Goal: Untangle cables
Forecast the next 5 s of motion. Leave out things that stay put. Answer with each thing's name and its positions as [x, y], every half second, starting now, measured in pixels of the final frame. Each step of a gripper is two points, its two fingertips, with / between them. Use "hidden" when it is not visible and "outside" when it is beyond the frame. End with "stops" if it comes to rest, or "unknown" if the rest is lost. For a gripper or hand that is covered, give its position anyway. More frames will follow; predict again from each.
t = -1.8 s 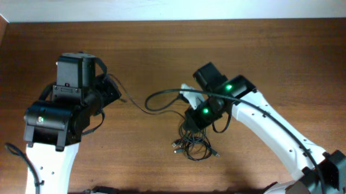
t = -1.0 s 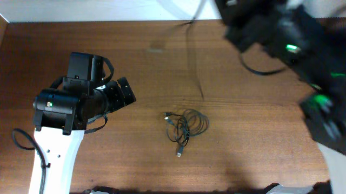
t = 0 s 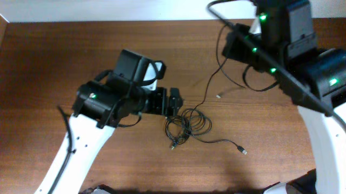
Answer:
long black USB cable: [215, 93] [225, 99] [226, 100] [225, 100] [224, 100] [222, 98] [228, 75] [230, 74] [231, 80] [230, 90] [228, 93]
robot's left gripper: [152, 100]/[181, 102] [203, 82]/[230, 98] [171, 81]/[201, 92] [167, 87]/[197, 97] stops
robot's right gripper: [229, 37]/[229, 37] [242, 43]/[243, 43] [241, 72]/[265, 84] [215, 88]/[229, 92] [214, 98]/[222, 102] [212, 98]/[217, 101] [235, 53]/[235, 53] [250, 32]/[250, 32] [237, 56]/[237, 56] [237, 97]/[237, 97] [228, 97]/[228, 97]

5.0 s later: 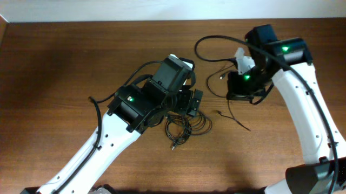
long black USB cable: [228, 93] [225, 97] [223, 102] [226, 102] [227, 102] [227, 102] [227, 102] [226, 103] [225, 103] stops
robot's right gripper: [228, 97]/[228, 97] [217, 101]/[217, 101] [216, 91]/[230, 91] [249, 76]/[274, 85] [240, 95]/[262, 103] [239, 96]/[263, 106] [237, 100]/[247, 104] [235, 105]/[244, 109] [239, 106]/[243, 108] [249, 75]/[249, 75] [233, 87]/[257, 91]

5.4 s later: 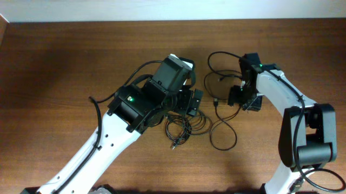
long black USB cable: [224, 106] [224, 106] [224, 106] [223, 107] [223, 107] [223, 107] [223, 107] [223, 107] [223, 107] [222, 105] [216, 79]
robot's left gripper: [167, 87]/[197, 97] [167, 87]/[197, 97] [167, 87]/[197, 97] [167, 87]/[197, 98] [181, 82]/[210, 93] [210, 90]/[234, 101] [228, 108]/[245, 121] [227, 105]/[243, 116] [223, 109]/[241, 116] [228, 112]/[228, 112] [222, 74]/[222, 74]
robot's right gripper: [231, 105]/[246, 108] [236, 108]/[246, 110] [239, 110]/[239, 110] [237, 96]/[248, 99] [259, 95]/[283, 108] [265, 95]/[288, 110] stops

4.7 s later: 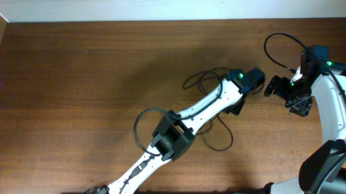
long black USB cable: [221, 105] [214, 62] [117, 37] [71, 56] [71, 56] [71, 56] [72, 55] [74, 48] [72, 47] [70, 46] [69, 45]
robot's left gripper: [223, 109]/[223, 109] [207, 33]/[207, 33] outside [50, 72]/[71, 61] [62, 101]/[84, 90] [65, 100]/[77, 87] [60, 104]/[68, 97] [61, 80]/[61, 80] [64, 78]/[82, 67] [52, 94]/[52, 94] [48, 66]/[53, 64]

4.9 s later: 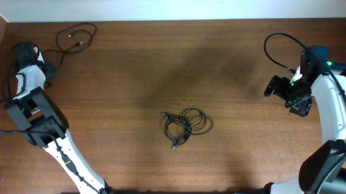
robot's left gripper: [45, 74]/[47, 73] [67, 30]/[81, 18] [109, 65]/[136, 59] [137, 139]/[164, 139] [140, 128]/[159, 122] [169, 130]/[170, 130] [160, 122]/[172, 120] [161, 122]/[168, 121] [161, 123]/[166, 123] [163, 126]/[168, 126] [159, 123]/[164, 123]
robot's right gripper: [265, 95]/[289, 110] [265, 95]/[289, 110] [265, 95]/[289, 110] [265, 95]/[289, 110] [224, 104]/[245, 115] [206, 111]/[228, 118] stops

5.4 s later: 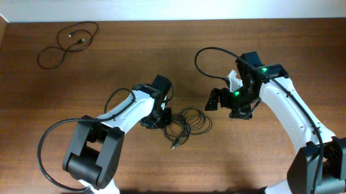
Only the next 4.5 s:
kinked black USB cable: [176, 129] [173, 119] [190, 101] [186, 97] [171, 82] [162, 91] [147, 115] [138, 129] stops
coiled black cable: [195, 121] [197, 116] [194, 109] [221, 109] [215, 112] [211, 115] stops
robot's left gripper: [160, 127]/[164, 127] [178, 107]/[178, 107] [193, 87]/[193, 87] [141, 88]/[141, 88] [128, 48]/[128, 48] [124, 25]/[124, 25] [109, 74]/[111, 73] [88, 106]/[114, 88] [69, 121]/[88, 96] [51, 142]/[69, 114]
robot's right gripper: [206, 109]/[229, 116] [196, 117]/[220, 121] [189, 102]/[209, 111] [232, 104]/[255, 117] [206, 100]/[224, 107] [193, 105]/[213, 110] [198, 109]/[220, 114] [182, 121]/[203, 119] [148, 113]/[166, 106] [135, 110]/[146, 105]

